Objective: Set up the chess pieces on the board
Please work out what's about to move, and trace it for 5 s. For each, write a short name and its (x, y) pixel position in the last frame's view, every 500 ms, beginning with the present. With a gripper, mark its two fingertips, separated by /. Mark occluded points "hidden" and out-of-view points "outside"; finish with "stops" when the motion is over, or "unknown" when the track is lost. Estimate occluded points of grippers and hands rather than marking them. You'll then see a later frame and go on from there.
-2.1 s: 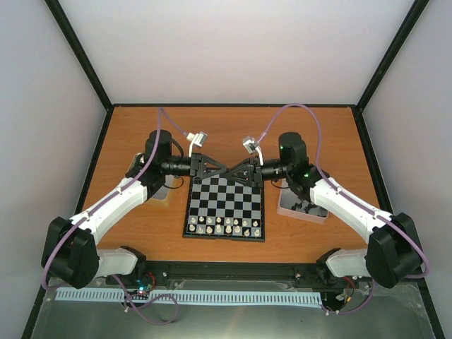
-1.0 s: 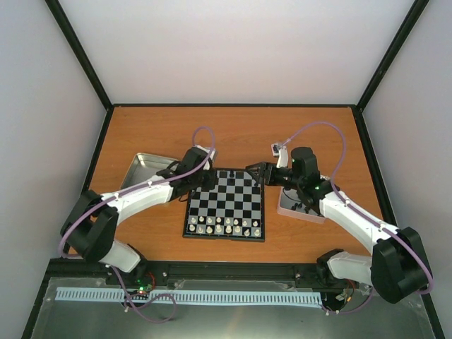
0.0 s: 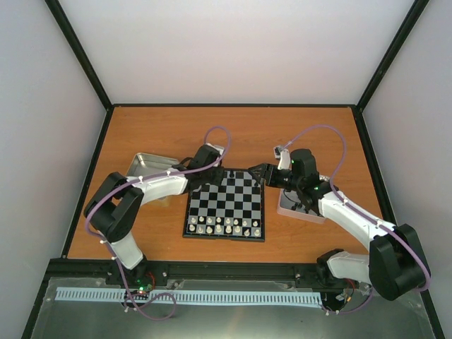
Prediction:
black pawn: hidden hidden hidden hidden (300, 198) hidden hidden hidden (259, 169) (240, 173) (239, 174)
left gripper: (220, 174)/(217, 179) (218, 173)/(215, 177) (217, 172)/(214, 176) (214, 163)/(212, 170) (205, 157)/(202, 165) (206, 157)/(203, 165) (209, 158)/(207, 166) (215, 160)/(212, 167) (234, 160)/(230, 165) (244, 168)/(240, 174) (244, 169)/(240, 175)
right gripper: (248, 169)/(251, 175) (248, 169)/(251, 175) (248, 170)/(251, 176) (256, 171)/(259, 178) (288, 181)/(290, 189) (295, 189)/(298, 195) (297, 195)/(301, 199) (292, 175)/(294, 179) (259, 170)/(261, 174) (237, 174)/(238, 177) (237, 175)/(239, 178)

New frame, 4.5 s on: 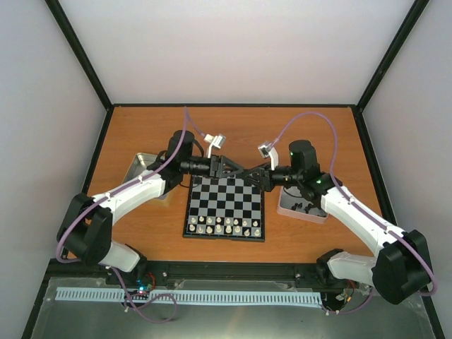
black pawn: (239, 173) (239, 174) (239, 175) (239, 175) (238, 177) (236, 180) (236, 184) hidden hidden hidden hidden
left gripper: (244, 168)/(240, 174) (244, 169)/(240, 175) (244, 170)/(240, 176) (244, 172)/(240, 176) (241, 173)/(238, 177) (234, 172)/(231, 178) (225, 172)/(222, 179) (214, 170)/(212, 179) (208, 169)/(206, 179) stops
right gripper: (237, 174)/(238, 177) (237, 175)/(239, 178) (237, 176)/(240, 179) (238, 176)/(240, 180) (238, 178)/(239, 182) (236, 181)/(238, 184) (236, 184)/(238, 187) (235, 189)/(239, 190) (233, 192)/(237, 193) (235, 187)/(239, 188) (236, 182)/(240, 184)

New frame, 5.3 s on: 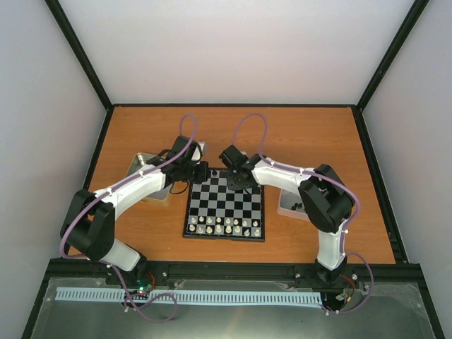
left gripper: (208, 169)/(206, 178) (226, 174)/(223, 182) (234, 176)/(231, 184) (236, 176)/(233, 184) (237, 176)/(234, 184) (234, 172)/(230, 180) (229, 167)/(226, 175) (224, 162)/(221, 171) (222, 160)/(218, 169) (215, 157)/(213, 166) (212, 159)/(210, 167)
right gripper: (234, 182)/(242, 184) (252, 173)/(257, 179) (265, 181)/(270, 187) (269, 180)/(274, 187) (270, 181)/(275, 188) (281, 187)/(287, 193) (296, 195)/(302, 199) (311, 203)/(318, 206) (312, 204)/(319, 207) (312, 200)/(316, 202) (294, 171)/(296, 175)

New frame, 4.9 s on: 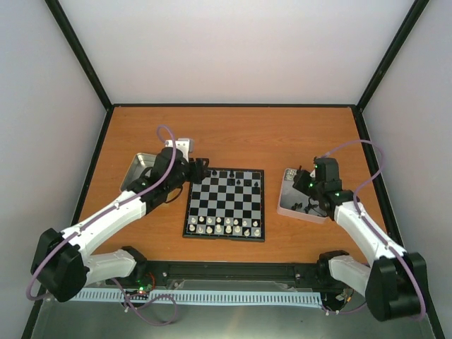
black pawn: (300, 169) (277, 162) (256, 168) (246, 171) (245, 171) (245, 172) hidden hidden hidden hidden hidden
left gripper: (208, 160)/(207, 168) (234, 158)/(230, 165) (245, 159)/(242, 165) (248, 160)/(246, 165) (247, 162)/(245, 167) (246, 165)/(244, 168) (226, 165)/(224, 169) (220, 180)/(217, 185) (224, 180)/(221, 184) (225, 178)/(222, 183) (225, 175)/(222, 180)
right gripper: (297, 172)/(298, 176) (275, 170)/(277, 172) (256, 175)/(258, 178) (248, 178)/(249, 181) (247, 178)/(248, 182) (246, 178)/(246, 182) (250, 175)/(250, 182) stops

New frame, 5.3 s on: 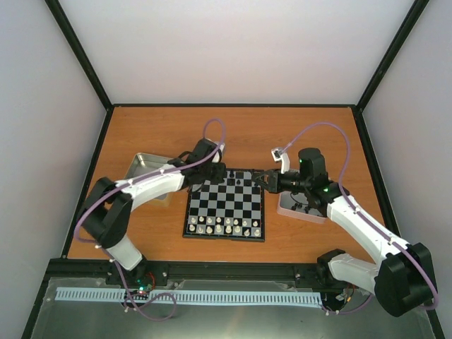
black queen: (299, 206) (238, 178) (230, 174) (229, 173) (226, 170) (224, 165) (224, 163) (224, 163) (224, 163) hidden hidden
left gripper: (225, 172)/(222, 179) (229, 151)/(225, 158) (234, 168)/(231, 174) (231, 167)/(228, 173) (228, 163)/(225, 169) (226, 157)/(223, 164) (225, 157)/(223, 162) (219, 157)/(216, 164) (194, 151)/(193, 164) (173, 146)/(177, 164) (171, 147)/(176, 166)
right gripper: (252, 174)/(252, 182) (237, 180)/(237, 184) (228, 177)/(229, 180) (226, 175)/(227, 179) (226, 172)/(226, 175) (226, 166)/(226, 169) (225, 163)/(226, 166) (225, 163)/(226, 166) (227, 160)/(229, 163) (224, 160)/(228, 162) (219, 167)/(223, 168)

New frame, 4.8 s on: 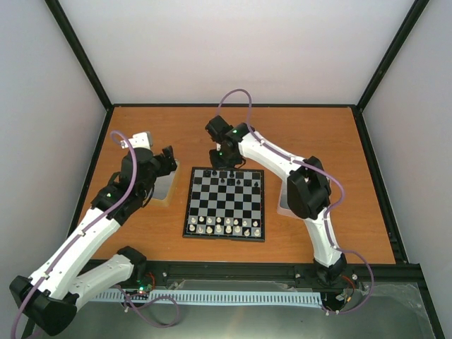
left gripper: (171, 147)/(176, 165) (171, 148)/(176, 166) (172, 149)/(176, 167) (172, 149)/(177, 167) (172, 149)/(177, 167) (172, 149)/(177, 167) (178, 150)/(180, 167) (186, 150)/(186, 167) stops
right gripper: (218, 164)/(222, 165) (221, 171)/(225, 172) (221, 173)/(225, 174) (221, 173)/(225, 174) (220, 172)/(227, 174) (218, 168)/(226, 169) (252, 165)/(259, 168) (285, 197)/(292, 200) (292, 204)/(299, 207) (294, 204)/(299, 206) (293, 197)/(297, 199)

